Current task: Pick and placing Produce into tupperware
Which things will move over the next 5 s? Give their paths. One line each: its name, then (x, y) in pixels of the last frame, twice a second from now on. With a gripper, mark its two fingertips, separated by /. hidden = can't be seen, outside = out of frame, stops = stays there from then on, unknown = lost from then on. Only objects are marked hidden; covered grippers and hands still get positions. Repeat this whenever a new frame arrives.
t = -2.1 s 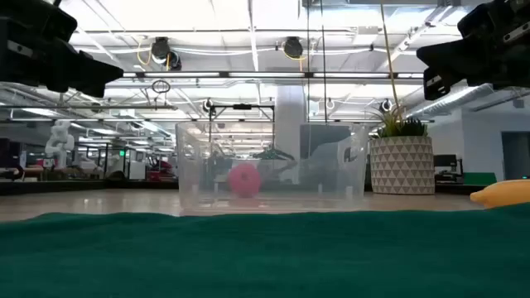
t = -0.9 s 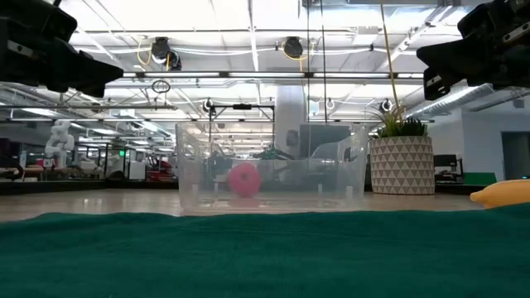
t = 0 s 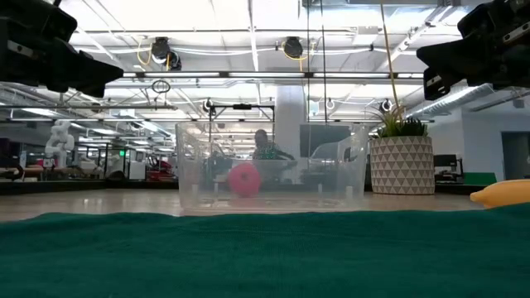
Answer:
robot's left gripper: (121, 74)/(119, 73) (121, 74)/(119, 73) (121, 75)/(119, 74) (121, 74)/(119, 73) (125, 55)/(123, 53) (130, 60)/(128, 58) (136, 77)/(135, 76) (140, 85)/(139, 84) (145, 89)/(144, 88) (148, 88)/(149, 87) (150, 71)/(150, 70)
robot's right gripper: (420, 54)/(420, 54) (420, 54)/(420, 54) (420, 54)/(420, 54) (420, 47)/(420, 47) (423, 24)/(423, 24) (420, 34)/(420, 34) (412, 64)/(412, 64) (409, 75)/(409, 75) stops

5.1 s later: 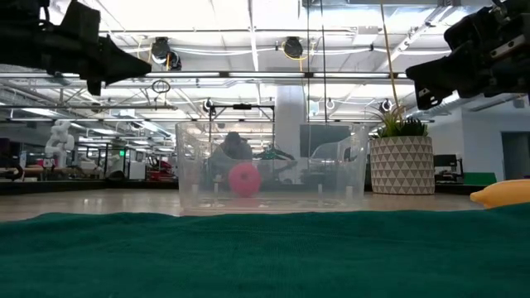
robot's left gripper: (152, 70)/(153, 69) (162, 96)/(163, 95) (194, 97)/(195, 96) (228, 103)/(229, 102) (249, 100)/(249, 99) (257, 70)/(257, 68) (262, 74)/(262, 72) (270, 96)/(271, 95) (269, 103)/(270, 102) (262, 109)/(261, 108) (265, 108)/(264, 107)
robot's right gripper: (409, 73)/(409, 73) (408, 71)/(408, 71) (404, 76)/(404, 76) (403, 80)/(403, 80) stops

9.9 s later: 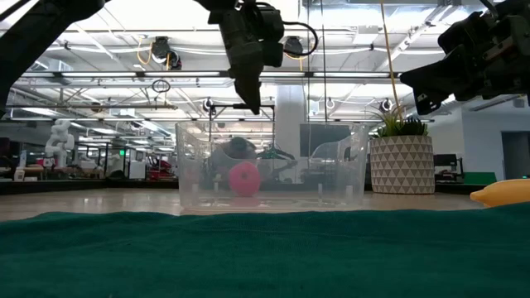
robot's left gripper: (258, 115)/(258, 108) (255, 116)/(254, 112) (254, 116)/(253, 112) (252, 117)/(249, 112) (254, 116)/(243, 116) (264, 113)/(250, 115) (275, 109)/(255, 112) (262, 141)/(237, 145) (271, 139)/(241, 144) (270, 139)/(243, 142) (263, 153)/(234, 156)

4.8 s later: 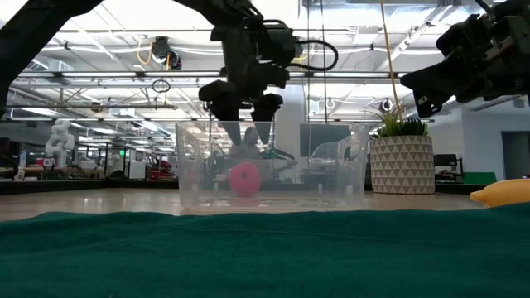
robot's left gripper: (266, 144)/(238, 145) (260, 157)/(232, 159) (268, 155)/(240, 158) (268, 157)/(242, 158) (268, 165)/(240, 167) (262, 173)/(233, 175) (259, 181)/(231, 185) (262, 181)/(234, 185) (260, 189)/(232, 194) stops

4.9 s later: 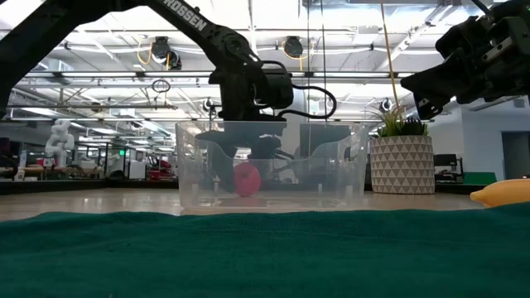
pink toy fruit: (244, 180) (244, 180) (241, 180) (238, 180) (237, 180) (239, 173) (252, 155) (268, 131) (278, 111) (278, 95) (276, 71)
robot's left gripper: (262, 189)/(232, 194) (262, 190)/(232, 193) (257, 190)/(238, 193) (258, 189)/(235, 193) (254, 189)/(233, 193) (251, 186)/(232, 190) (267, 164)/(250, 168) (277, 145)/(263, 148) (301, 109)/(291, 106) (298, 109)/(288, 105) (292, 71)/(283, 64)

